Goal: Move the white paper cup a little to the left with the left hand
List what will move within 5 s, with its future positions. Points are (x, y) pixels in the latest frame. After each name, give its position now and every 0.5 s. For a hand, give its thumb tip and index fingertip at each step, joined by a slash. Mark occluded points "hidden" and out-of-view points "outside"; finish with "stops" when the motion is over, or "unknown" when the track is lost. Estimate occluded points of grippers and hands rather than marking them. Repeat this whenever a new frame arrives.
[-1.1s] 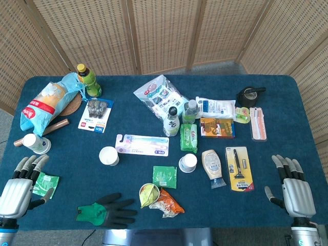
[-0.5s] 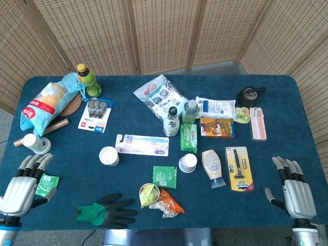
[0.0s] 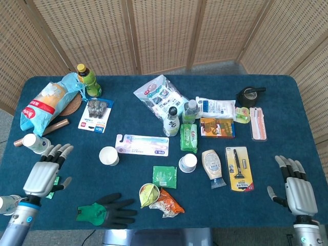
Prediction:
white paper cup: (109, 156) (109, 156) (109, 156) (107, 154) (94, 154) (81, 159) (81, 163) (83, 164) stops
left robot hand: (70, 178)/(72, 147) (92, 171)/(97, 141) (103, 167)/(109, 144) (103, 163)/(109, 143) (89, 162)/(96, 143) (77, 166)/(86, 149) (76, 172)/(90, 151) (78, 174)/(94, 148) (73, 177)/(82, 149) (72, 177)/(80, 150) (76, 173)/(82, 151)
right robot hand: (269, 187)/(276, 157) (272, 186)/(281, 156) (275, 188)/(284, 157) (274, 188)/(283, 158) (271, 187)/(279, 157) (269, 187)/(277, 157) (272, 188)/(281, 157) (272, 189)/(280, 158) (266, 187)/(274, 157) (267, 189)/(275, 158) (271, 191)/(279, 160)

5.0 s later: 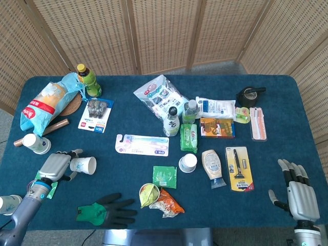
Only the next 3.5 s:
white paper cup: (84, 165) (79, 159) (74, 155) (76, 157) (82, 162) stops
left robot hand: (76, 173)/(82, 151) (71, 166)/(78, 148) (66, 160)/(76, 144) (69, 160)/(83, 143) (77, 163)/(93, 142) (71, 165)/(89, 136) (53, 171)/(63, 138) (31, 177)/(28, 145)
right robot hand: (271, 191)/(279, 160) (270, 190)/(278, 160) (270, 191)/(279, 161) (271, 192)/(280, 161) (272, 192)/(282, 162) (272, 191)/(281, 161) (273, 189)/(282, 158) (276, 186)/(286, 155)

